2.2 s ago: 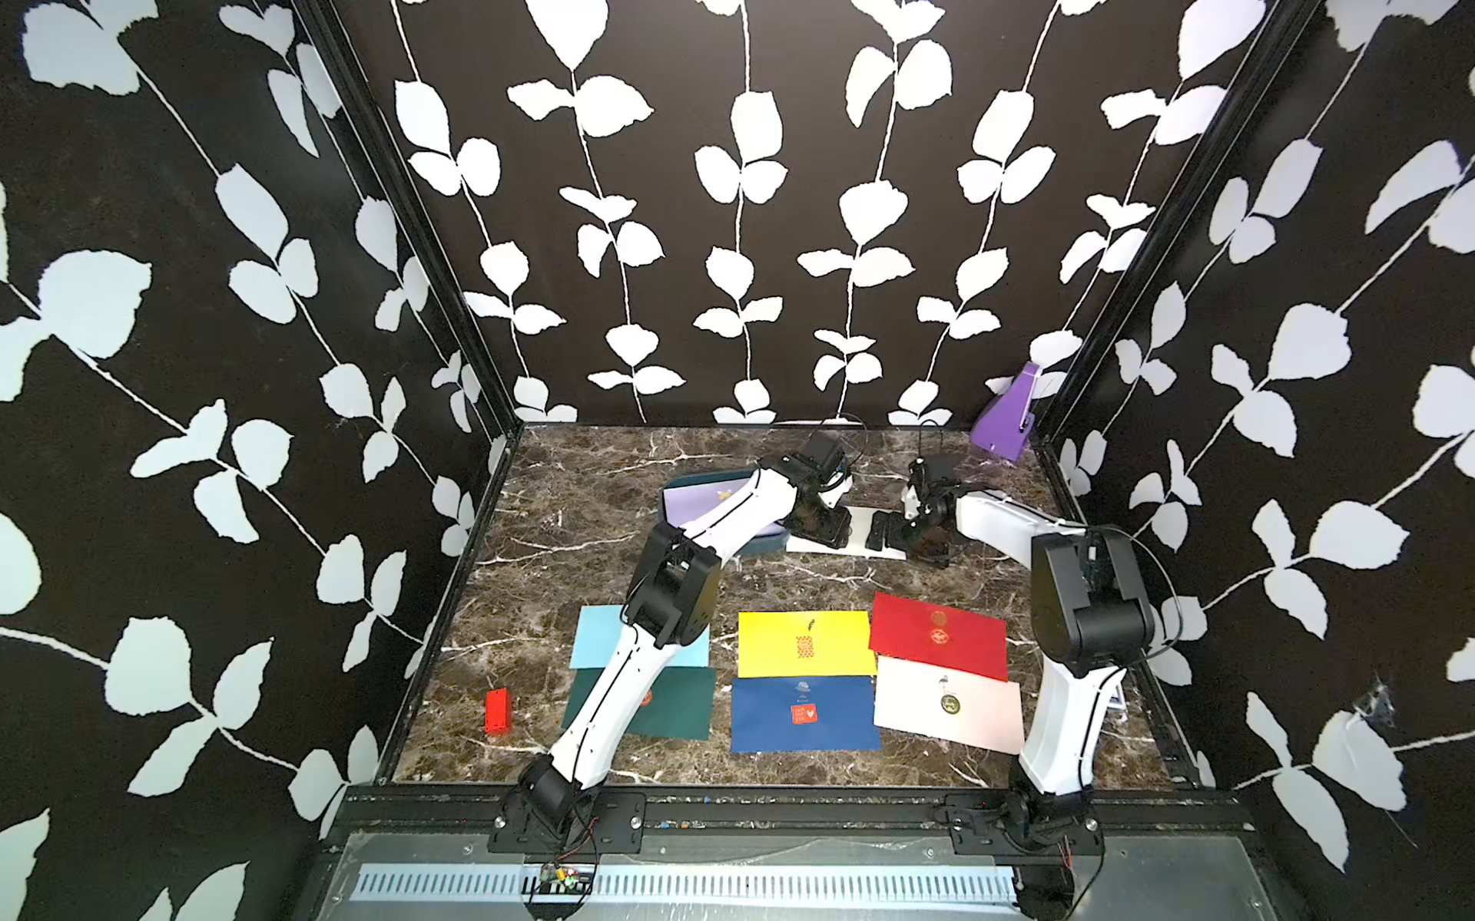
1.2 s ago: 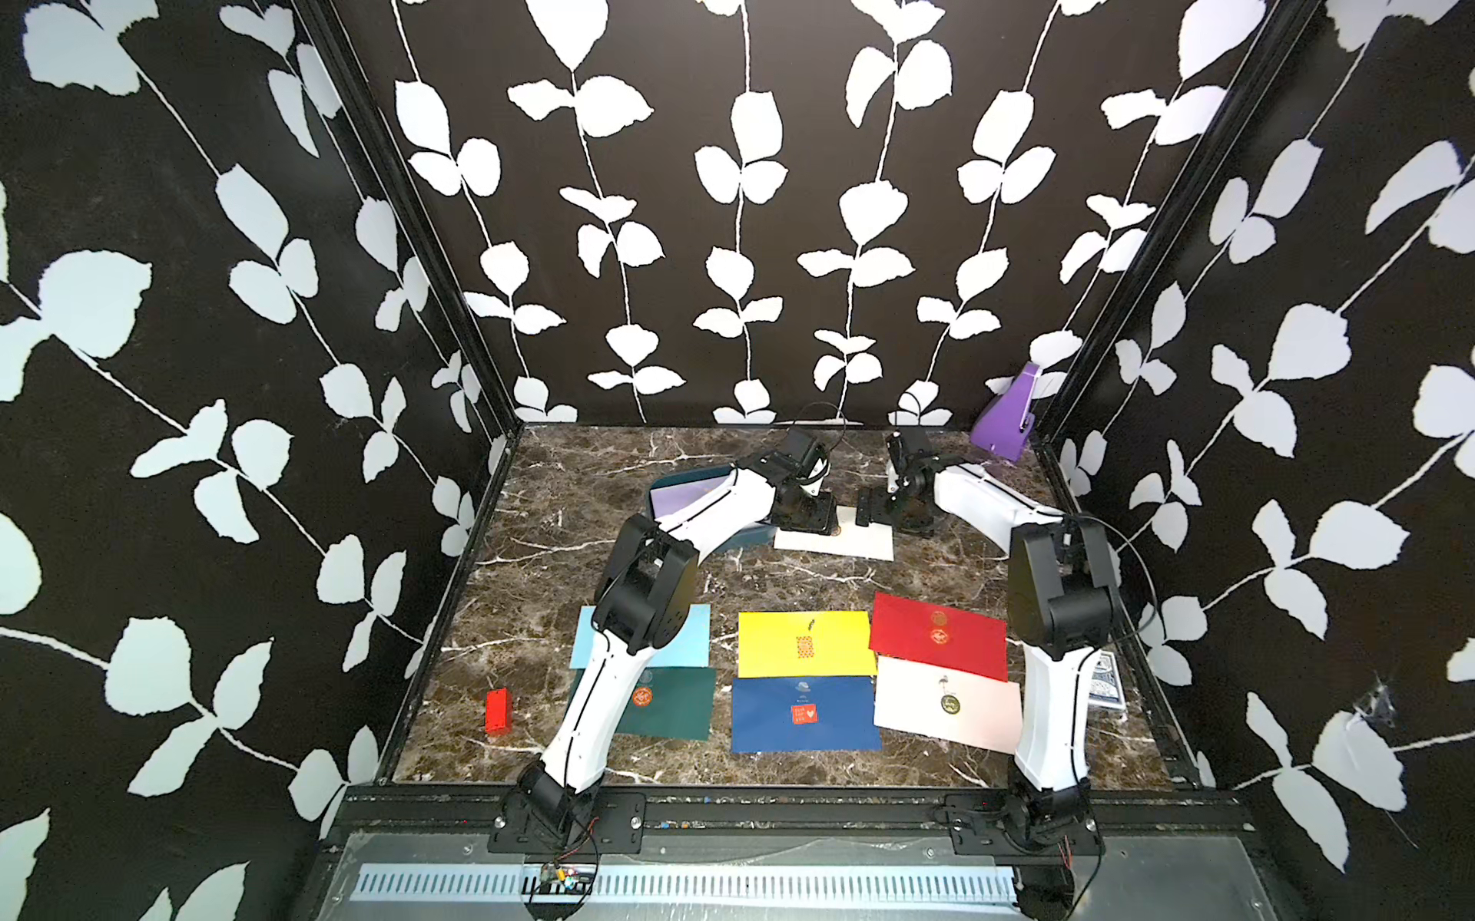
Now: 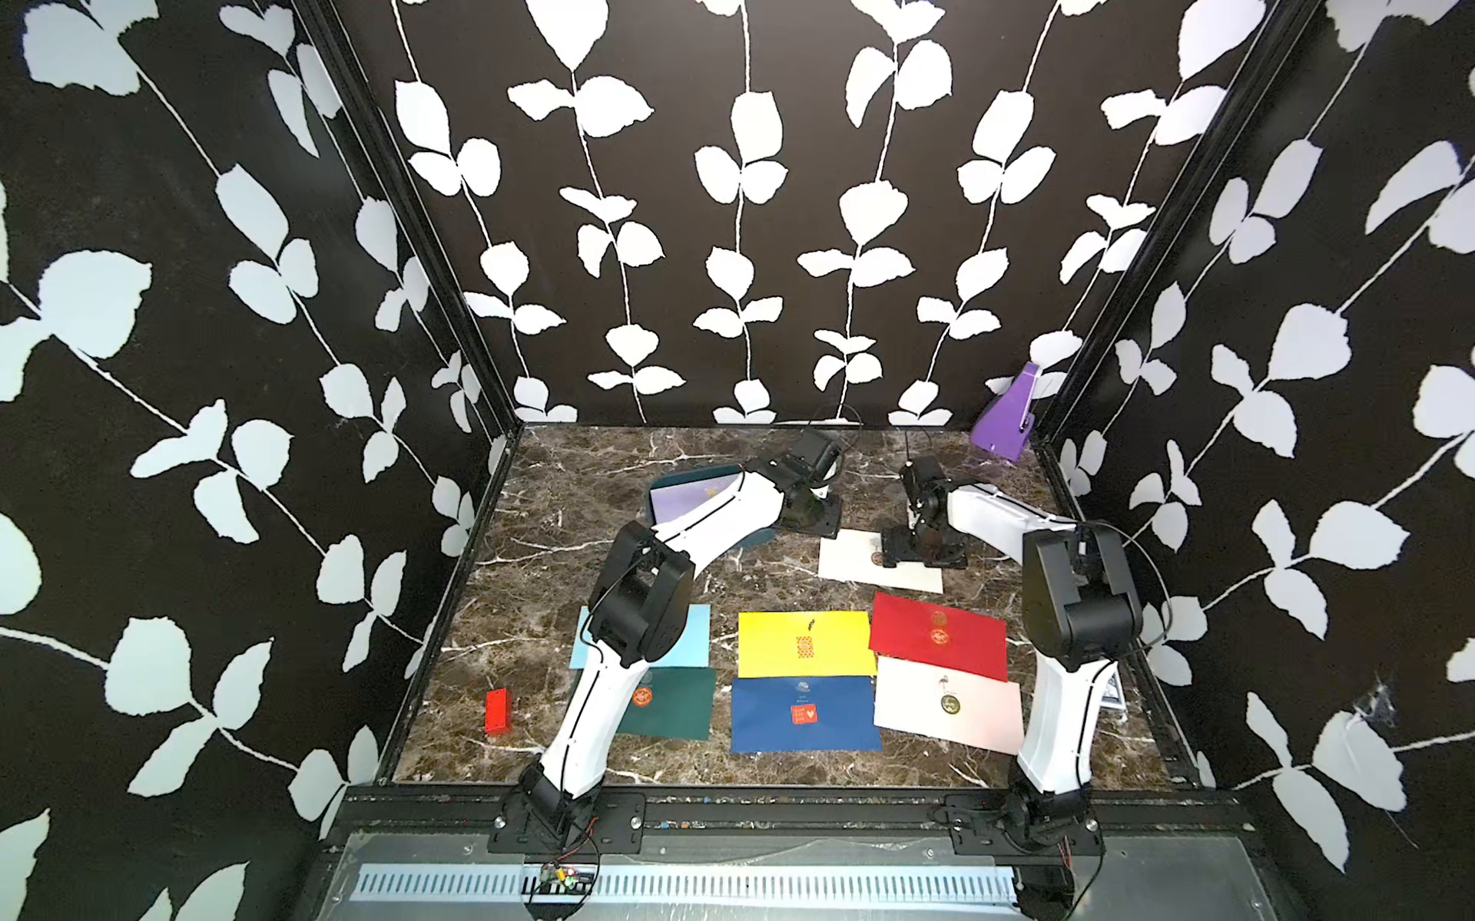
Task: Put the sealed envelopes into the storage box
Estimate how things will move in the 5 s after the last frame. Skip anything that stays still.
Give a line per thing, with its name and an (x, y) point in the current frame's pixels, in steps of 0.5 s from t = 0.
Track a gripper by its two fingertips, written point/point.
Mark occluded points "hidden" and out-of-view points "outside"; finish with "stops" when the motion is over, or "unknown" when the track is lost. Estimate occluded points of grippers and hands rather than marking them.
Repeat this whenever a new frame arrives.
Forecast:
white envelope: (880, 560) (880, 560) (883, 560) (884, 558) (883, 555) (867, 544) (851, 537) (849, 544) (852, 549) stops
robot's left gripper: (813, 523)/(838, 527) (818, 553)/(841, 557) (825, 554)/(848, 559) (827, 556)/(850, 560) (827, 556)/(854, 560) (825, 547)/(871, 553) (812, 543)/(856, 552) (812, 543)/(845, 556) stops
robot's right gripper: (890, 563)/(940, 565) (900, 560)/(950, 573) (898, 558)/(947, 574) (892, 557)/(941, 572) (887, 553)/(935, 569) (880, 549)/(926, 565) (856, 536)/(894, 553) (870, 528)/(908, 541) (856, 520)/(882, 518) (852, 526)/(867, 522) (860, 522)/(863, 521)

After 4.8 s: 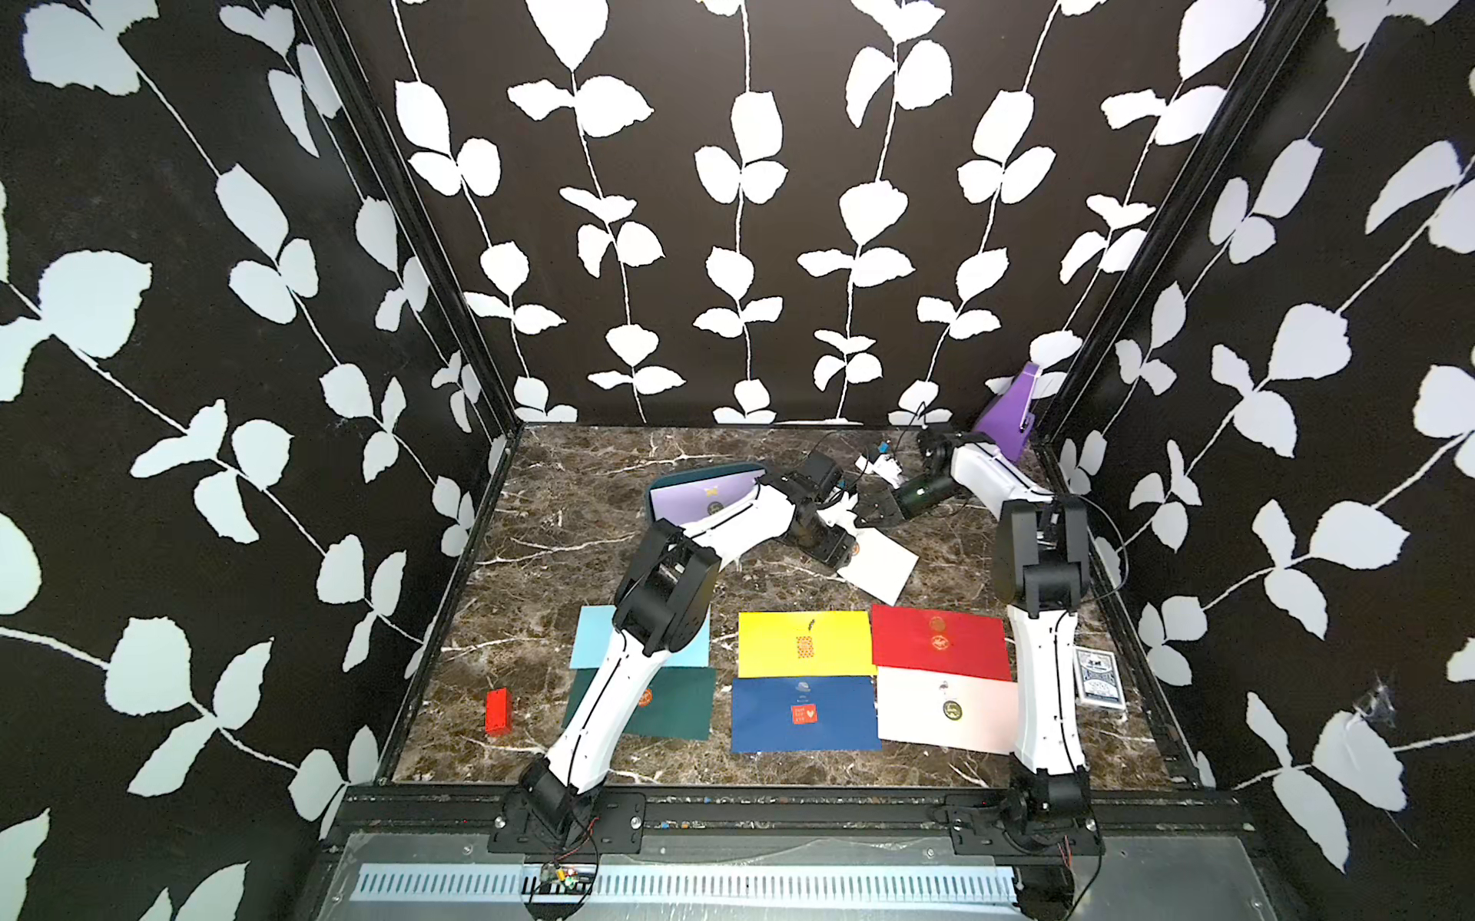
white envelope: (857, 553) (865, 555) (869, 551) (874, 533) (851, 511) (824, 507) (815, 503) (809, 493) (779, 497) (777, 502) (775, 514)
teal storage box: (712, 504) (712, 504) (713, 507) (719, 509) (719, 509) (717, 509) (717, 509) (725, 514) (751, 523) (761, 531) (767, 534)
lavender envelope: (710, 502) (710, 502) (710, 504) (714, 507) (714, 507) (714, 507) (714, 507) (725, 514) (749, 523) (761, 529) (767, 533)
robot's left gripper: (817, 547)/(848, 564) (817, 541)/(852, 557) (808, 497)/(855, 516) (708, 429)/(762, 447) (638, 494)/(689, 500) (627, 527)/(663, 526) (635, 527)/(656, 526) (654, 526)/(659, 525) (680, 521)/(684, 521) (697, 520)/(701, 521) (699, 522)/(702, 522)
robot's right gripper: (856, 524)/(862, 522) (865, 521)/(865, 521) (874, 514)/(875, 514) (881, 503)/(882, 503) (860, 477)/(860, 477) (829, 477)/(829, 477) (821, 473)/(821, 473) (814, 463)/(814, 463) (783, 466)/(783, 466) (779, 472)/(779, 472) (775, 482)/(776, 482)

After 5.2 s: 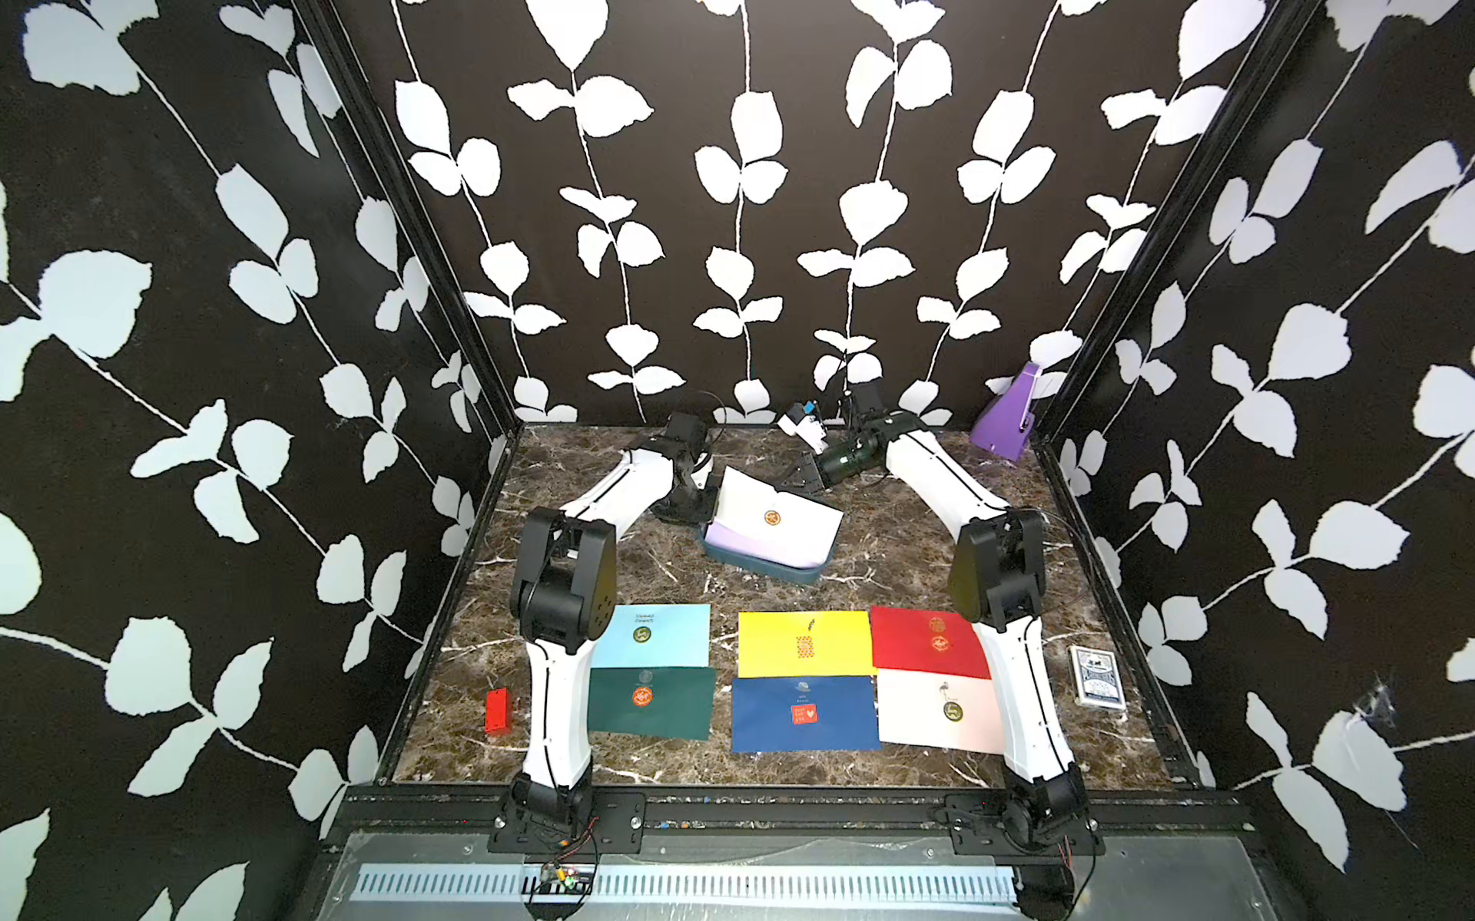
teal storage box: (767, 534) (772, 527) (766, 509) stops
red envelope: (938, 642) (938, 642) (938, 642) (938, 642) (940, 642) (929, 629) (914, 584) (903, 564) (901, 564) stops
robot's left gripper: (700, 522)/(703, 522) (703, 522)/(707, 522) (691, 515)/(694, 515) (673, 506)/(698, 504) (694, 513)/(724, 517) (764, 557)/(795, 564) (790, 548)/(822, 553) (804, 551)/(836, 552) (820, 555)/(852, 556) (827, 554)/(859, 556) (836, 554)/(867, 557)
robot's right gripper: (775, 487)/(775, 487) (772, 484)/(781, 483) (836, 474)/(872, 486) (887, 551)/(938, 567) (921, 638)/(980, 650) (900, 634)/(953, 643) (885, 583)/(932, 591) (875, 560)/(924, 575) (930, 558)/(982, 574) (919, 572)/(968, 586) (903, 566)/(950, 580)

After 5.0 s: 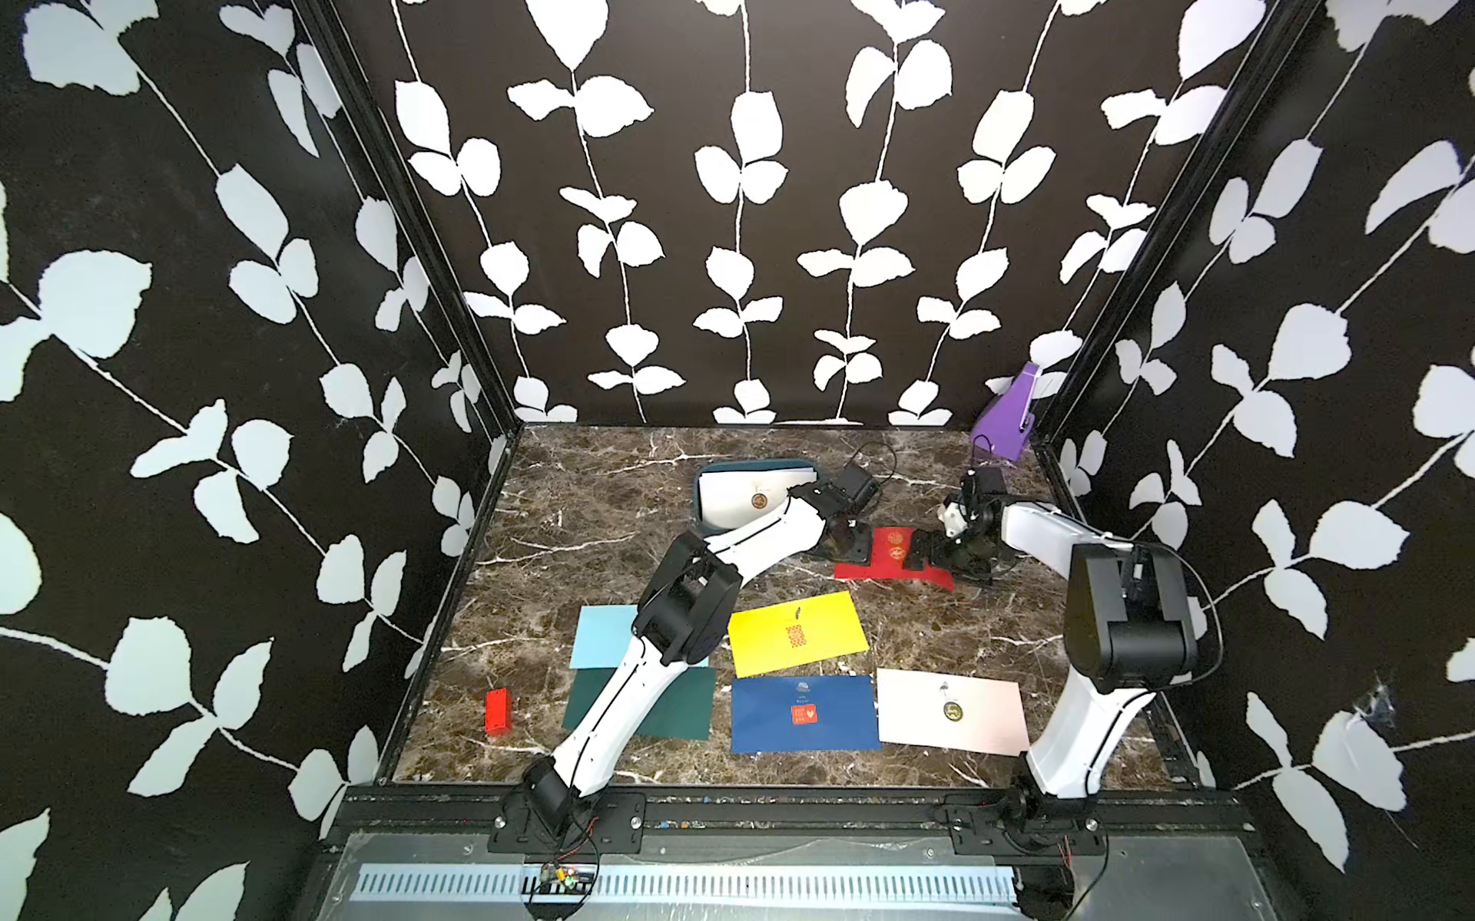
white envelope: (758, 500) (758, 500) (758, 500) (758, 500) (758, 500) (759, 500) (764, 503) (782, 486) (786, 484) stops
teal storage box: (758, 502) (758, 502) (758, 502) (758, 502) (758, 502) (759, 502) (764, 505) (782, 488) (786, 486) stops
red envelope: (894, 555) (895, 552) (896, 550) (895, 551) (890, 557) (885, 562) (883, 567) (885, 573) (887, 576) (847, 531) (807, 486)
robot's left gripper: (836, 554)/(867, 557) (842, 557)/(873, 561) (849, 560)/(877, 567) (870, 507)/(889, 515) (869, 525)/(887, 537) (871, 525)/(889, 539) (880, 533)/(894, 546) (887, 541)/(888, 542) (885, 542)/(885, 542) (889, 508)/(889, 508) (809, 464)/(809, 464)
robot's right gripper: (903, 566)/(950, 580) (884, 564)/(930, 575) (893, 566)/(929, 574) (895, 571)/(929, 576) (891, 578)/(921, 580) (888, 582)/(917, 582) (886, 585)/(914, 585) (887, 584)/(917, 584) (903, 576)/(947, 579) (917, 552)/(964, 560) (884, 540)/(928, 553)

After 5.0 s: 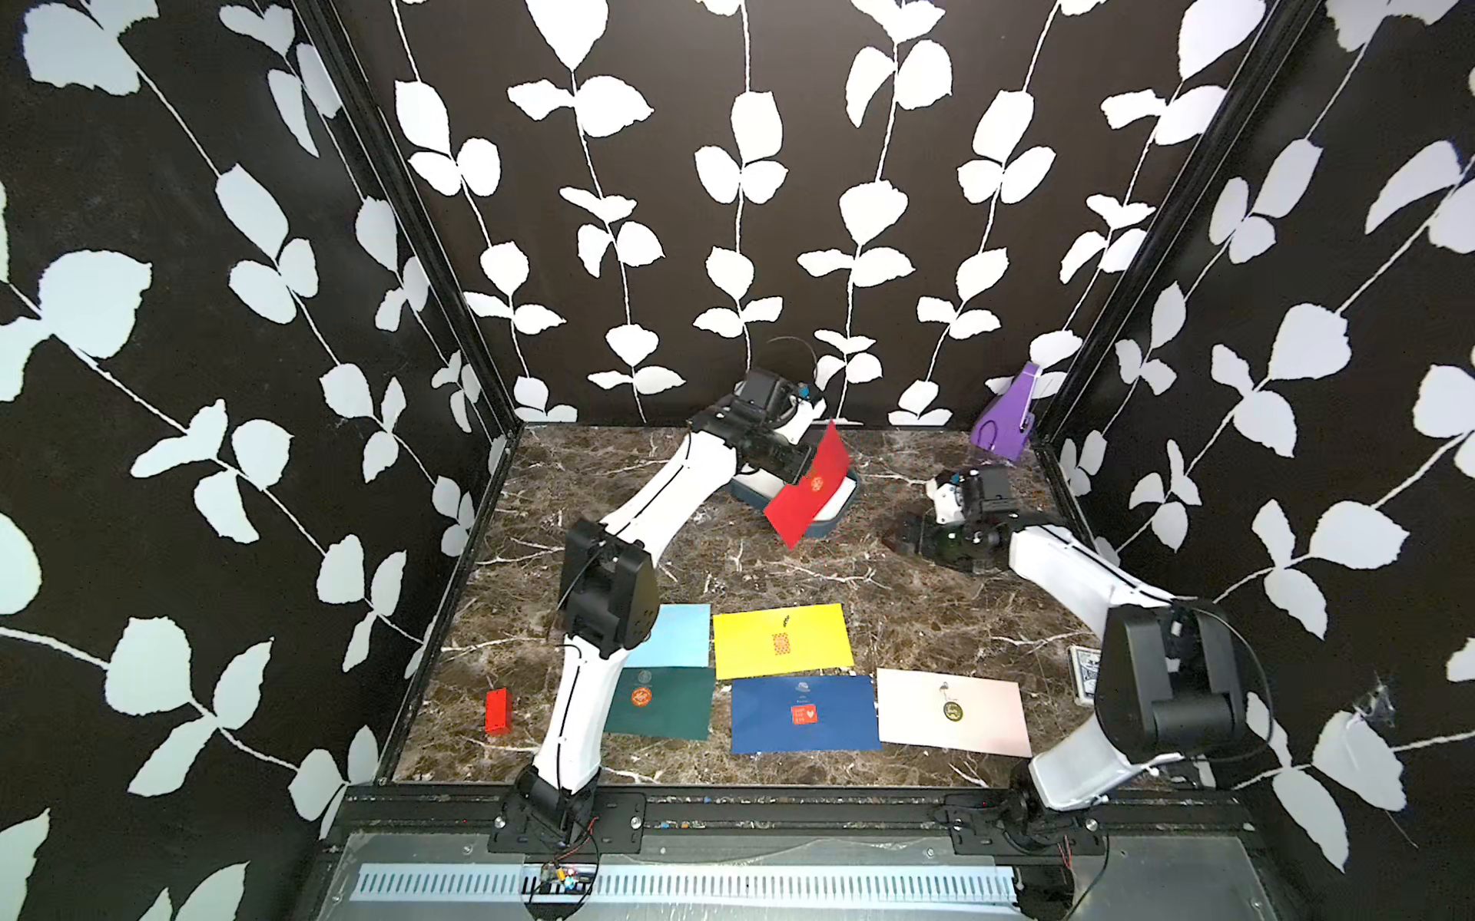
white envelope: (795, 484) (795, 481) (785, 473) (780, 472) (781, 472) (780, 472) (777, 476) (780, 495) (795, 530) (797, 551) (795, 557)
teal storage box: (795, 486) (795, 484) (788, 478) (784, 477) (784, 477) (784, 477) (782, 480) (784, 498) (797, 530) (798, 551) (797, 557)
red envelope: (807, 486) (762, 464) (754, 476) (750, 474) (749, 472) (750, 466) (751, 462) (755, 471) (763, 505) (784, 531) (794, 536)
robot's left gripper: (809, 464)/(809, 464) (760, 452)/(761, 452) (754, 458)/(754, 458) (751, 457)/(751, 457) (749, 452)/(750, 452) (749, 448)/(750, 448) (750, 445)/(750, 445) (760, 432)/(761, 433) (773, 485)/(773, 485) (790, 510)/(790, 510) (801, 510)/(801, 511)
robot's right gripper: (884, 540)/(928, 553) (837, 521)/(865, 541) (825, 502)/(846, 520) (815, 479)/(830, 493) (816, 494)/(831, 506) (821, 497)/(833, 506) (823, 500)/(829, 504) (833, 506)/(836, 508) (860, 530)/(862, 530) (864, 544)/(866, 544) (860, 549)/(863, 549)

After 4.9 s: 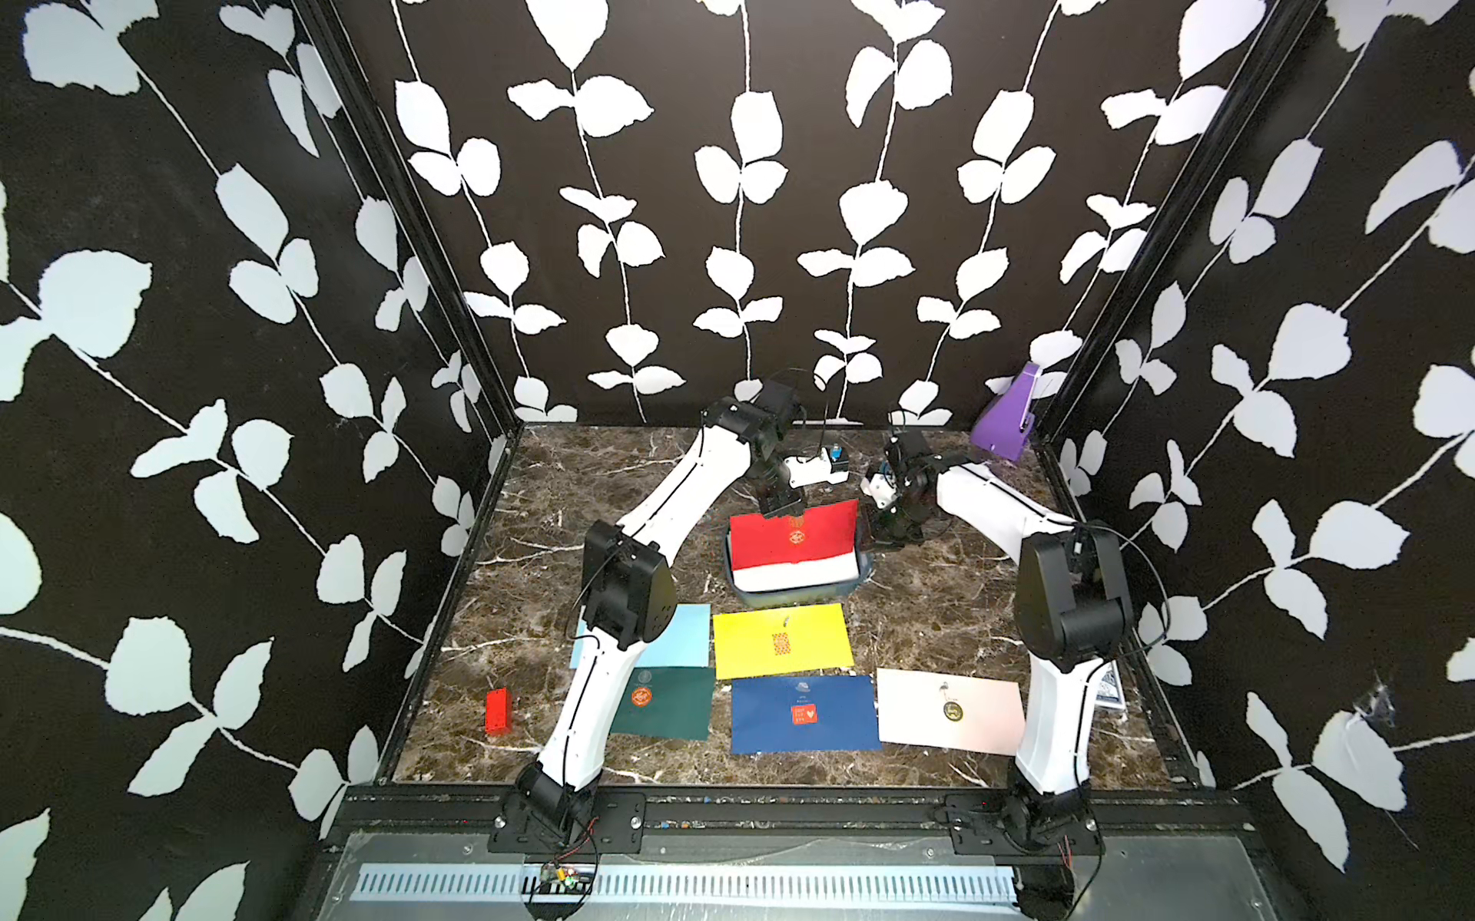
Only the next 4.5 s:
teal storage box: (797, 557) (797, 552) (796, 540) (795, 527) stops
robot's left gripper: (799, 512)/(800, 512) (797, 521)/(797, 521) (785, 503)/(792, 520) (757, 465)/(781, 485) (712, 529)/(744, 538) (698, 583)/(732, 588) (708, 632)/(742, 633) (707, 644)/(741, 644) (715, 647)/(746, 648) (721, 646)/(753, 647)
robot's right gripper: (861, 549)/(863, 549) (859, 549)/(861, 549) (857, 546)/(859, 547) (858, 529)/(863, 531) (862, 509)/(905, 526) (898, 548)/(946, 563) (849, 605)/(899, 613) (827, 629)/(878, 636) stops

